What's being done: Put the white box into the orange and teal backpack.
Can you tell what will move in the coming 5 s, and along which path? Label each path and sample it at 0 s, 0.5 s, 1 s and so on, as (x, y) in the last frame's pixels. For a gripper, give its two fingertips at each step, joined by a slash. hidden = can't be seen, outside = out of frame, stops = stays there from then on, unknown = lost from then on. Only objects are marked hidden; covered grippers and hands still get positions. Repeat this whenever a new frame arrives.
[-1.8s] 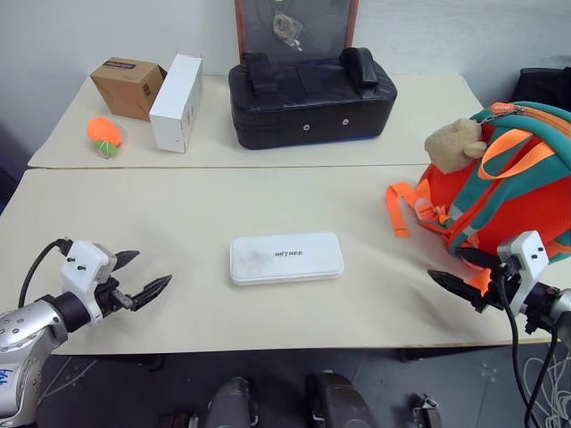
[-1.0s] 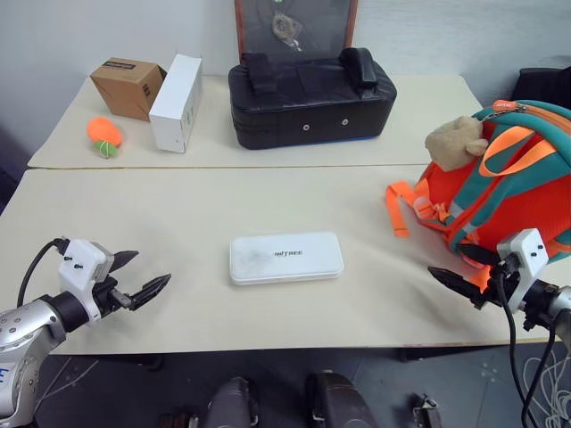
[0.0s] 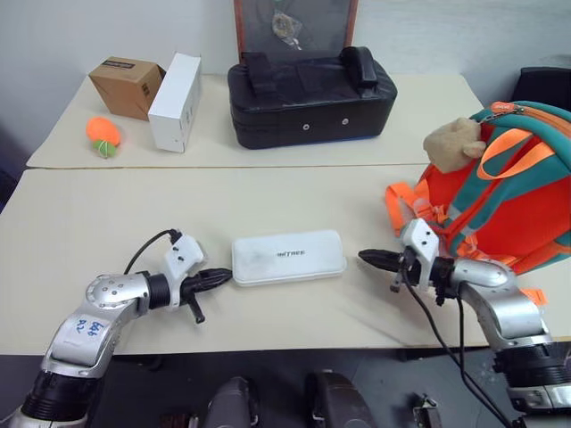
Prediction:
flat white box with logo: (288, 258) (288, 255) (290, 255) (293, 251) (295, 244) (292, 231) (287, 207) (279, 192) (270, 176) (237, 147) (231, 121)
orange and teal backpack: (503, 188) (503, 188) (505, 189) (508, 191) (509, 192) (506, 190) (507, 189) (504, 184) (501, 179) (464, 178) (410, 195)
beige plush zipper charm: (452, 145) (452, 145) (456, 145) (460, 147) (461, 148) (457, 145) (459, 142) (458, 130) (457, 118) (400, 137) (355, 188)
left gripper: (233, 275)/(231, 271) (235, 268)/(233, 264) (217, 266)/(207, 261) (252, 247)/(244, 252) (279, 235)/(271, 244) (274, 229)/(268, 236) (270, 210)/(265, 217) (263, 197)/(259, 204) (257, 184)/(254, 192) (227, 155)/(224, 163) (216, 134)/(213, 143)
right gripper: (358, 255)/(360, 252) (343, 272)/(344, 268) (349, 261)/(351, 259) (349, 261)/(351, 257) (351, 263)/(353, 260) (360, 264)/(363, 261) (387, 250)/(394, 242) (405, 214)/(413, 210) (422, 178)/(432, 178) (390, 192)/(401, 187) (398, 241)/(406, 230)

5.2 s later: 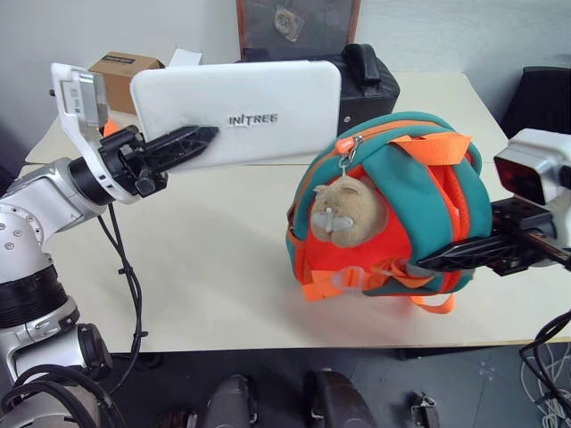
flat white box with logo: (237, 114) (217, 170) (234, 197) (221, 204) (209, 210) (256, 190) hidden hidden hidden hidden hidden
orange and teal backpack: (389, 207) (387, 223) (387, 226) (385, 226) (383, 226) (382, 226) (379, 226) (368, 227) (370, 227) (371, 224) (366, 224)
beige plush zipper charm: (348, 212) (335, 235) (335, 249) (338, 258) (340, 267) (353, 281) (322, 256) (302, 254) (300, 249) (303, 238) (295, 240)
left gripper: (219, 130)/(215, 139) (203, 189)/(201, 191) (220, 218)/(217, 215) (207, 226)/(204, 219) (193, 233)/(192, 224) (240, 206)/(236, 198) (327, 236)/(324, 225) (312, 246)/(310, 204) (280, 252)/(277, 194) (300, 248)/(292, 207) (294, 240)/(285, 221)
right gripper: (417, 263)/(423, 251) (376, 288)/(383, 277) (369, 284)/(377, 275) (365, 281)/(372, 272) (360, 278)/(368, 269) (363, 277)/(371, 269) (353, 287)/(361, 277) (346, 288)/(354, 278) (339, 284)/(347, 275) (336, 280)/(344, 271) (332, 276)/(340, 267)

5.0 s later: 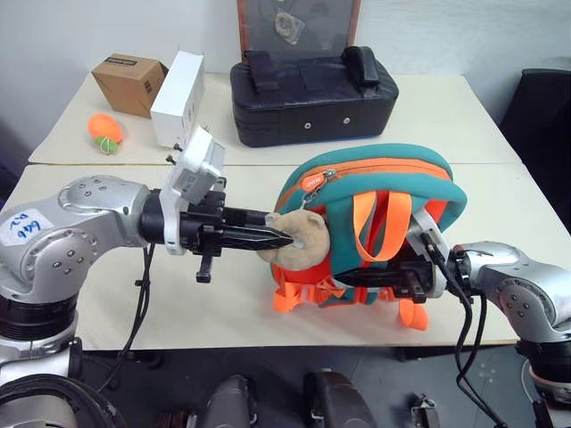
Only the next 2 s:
orange and teal backpack: (366, 224) (359, 232) (358, 227) (360, 220) (356, 211)
beige plush zipper charm: (295, 240) (228, 231) (223, 244) (244, 251) (246, 254)
left gripper: (294, 240)/(285, 221) (226, 231)/(219, 215) (222, 245)/(216, 227) (245, 253)/(238, 235) (245, 259)/(238, 237)
right gripper: (332, 276)/(340, 267) (343, 285)/(351, 275) (349, 284)/(358, 273) (350, 283)/(361, 271) (356, 292)/(377, 264)

